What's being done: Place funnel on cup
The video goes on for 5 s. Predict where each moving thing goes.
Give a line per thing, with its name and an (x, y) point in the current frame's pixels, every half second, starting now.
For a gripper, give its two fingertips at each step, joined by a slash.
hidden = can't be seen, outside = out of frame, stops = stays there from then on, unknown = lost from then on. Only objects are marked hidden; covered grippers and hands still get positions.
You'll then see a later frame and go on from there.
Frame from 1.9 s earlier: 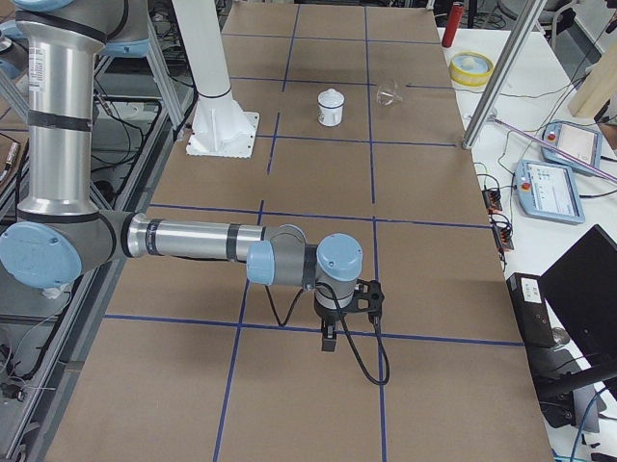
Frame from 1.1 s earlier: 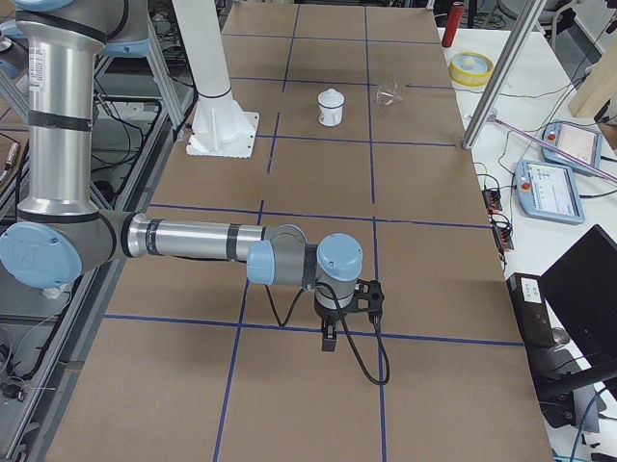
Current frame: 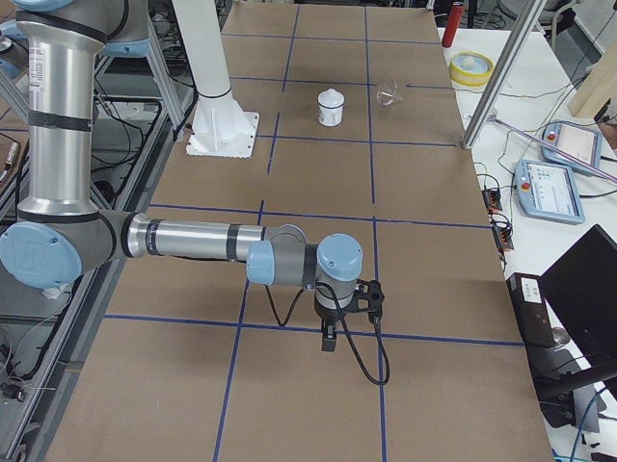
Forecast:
robot's left gripper: outside (361, 19)/(360, 27) (346, 50)/(344, 59) (340, 70)/(338, 79) (338, 80)/(335, 90) (333, 86)/(331, 96) (333, 90)/(331, 98) (332, 91)/(331, 98) (332, 93)/(331, 97) (330, 90)/(329, 93) (329, 87)/(328, 91)

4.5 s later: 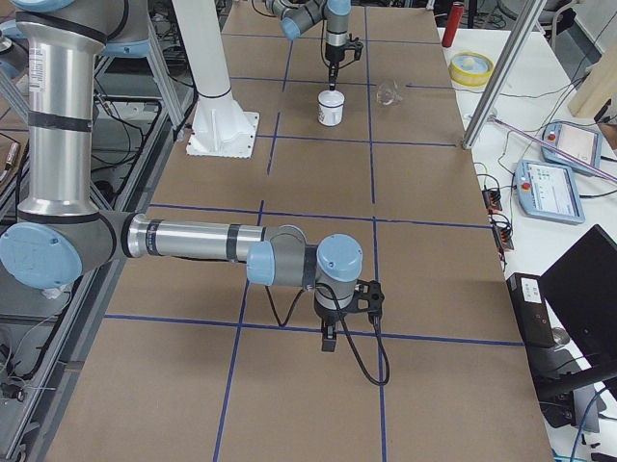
white cup lid: (331, 97) (331, 97) (331, 97) (331, 97) (331, 97) (331, 97) (331, 96) (335, 90) (340, 84) (343, 79) (343, 85)
robot's left gripper: (330, 90)/(329, 94) (329, 87)/(328, 91) (330, 87)/(328, 94) (331, 90)/(330, 97) (330, 92)/(329, 98) (328, 93)/(327, 99) (328, 93)/(327, 97) (334, 73)/(333, 77) (341, 62)/(339, 66) (339, 76)/(338, 80) (339, 84)/(338, 88)

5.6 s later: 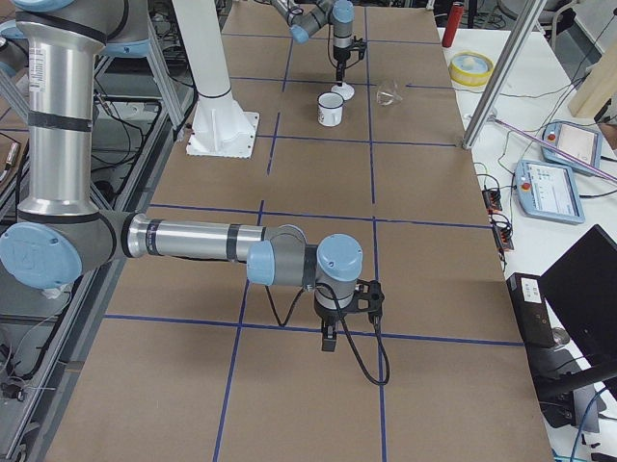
clear funnel: (388, 93) (388, 93) (388, 93) (388, 93) (388, 93) (388, 93) (395, 83) (391, 68) (375, 60) (351, 60) (335, 81)
robot's left gripper: (340, 80)/(338, 89) (351, 71)/(353, 82) (364, 82)/(375, 87) (379, 91)/(394, 90) (384, 95)/(399, 93) (391, 96)/(396, 95) (403, 83)/(403, 83) (395, 65)/(396, 65) (374, 54)/(375, 54) (349, 71)/(350, 72) (330, 94)/(330, 94)

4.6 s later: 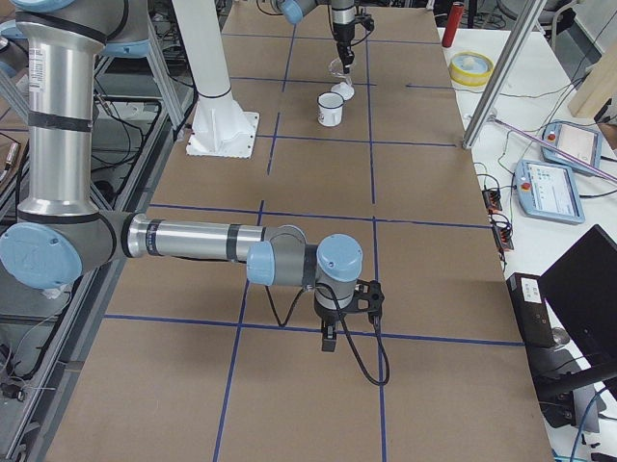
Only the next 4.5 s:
clear funnel: (339, 70) (335, 83) (330, 95) stops
robot's left gripper: (344, 76)/(345, 76) (329, 96)/(329, 97) (327, 100)/(327, 100) (326, 91)/(329, 101) (340, 72)/(343, 81) (370, 39)/(368, 48) (384, 9)/(380, 19) outside/(363, 2) outside outside

